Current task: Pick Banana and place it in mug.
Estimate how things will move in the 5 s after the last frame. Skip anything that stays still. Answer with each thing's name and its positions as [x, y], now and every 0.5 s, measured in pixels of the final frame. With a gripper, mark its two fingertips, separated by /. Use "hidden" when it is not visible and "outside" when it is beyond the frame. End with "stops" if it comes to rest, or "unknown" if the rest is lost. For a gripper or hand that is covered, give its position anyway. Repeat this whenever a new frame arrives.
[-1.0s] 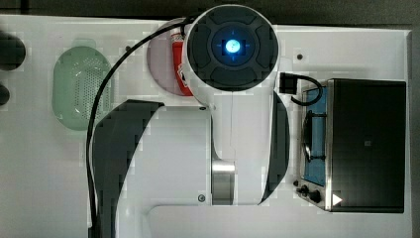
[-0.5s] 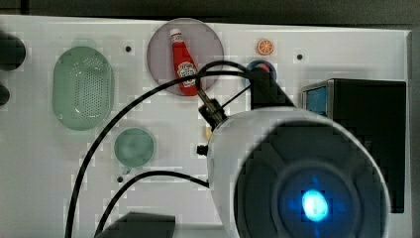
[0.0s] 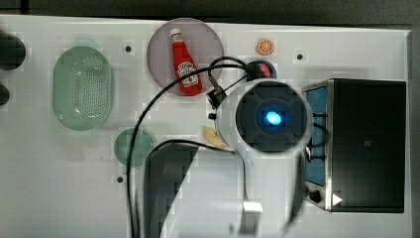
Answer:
yellow peeled banana: [219, 137] hidden [219, 137] [219, 137] hidden hidden [236, 132] [195, 130] [130, 145] [125, 146] [137, 151]
gripper: [243, 141]/[219, 108] [231, 164]/[213, 140] [231, 148]/[215, 125] [229, 155]/[214, 135] [221, 142]/[214, 133] [226, 157]/[219, 148] [245, 144]/[236, 130] [198, 147]/[188, 134] [125, 162]/[115, 151] [111, 156]/[104, 144] [130, 161]/[125, 148]

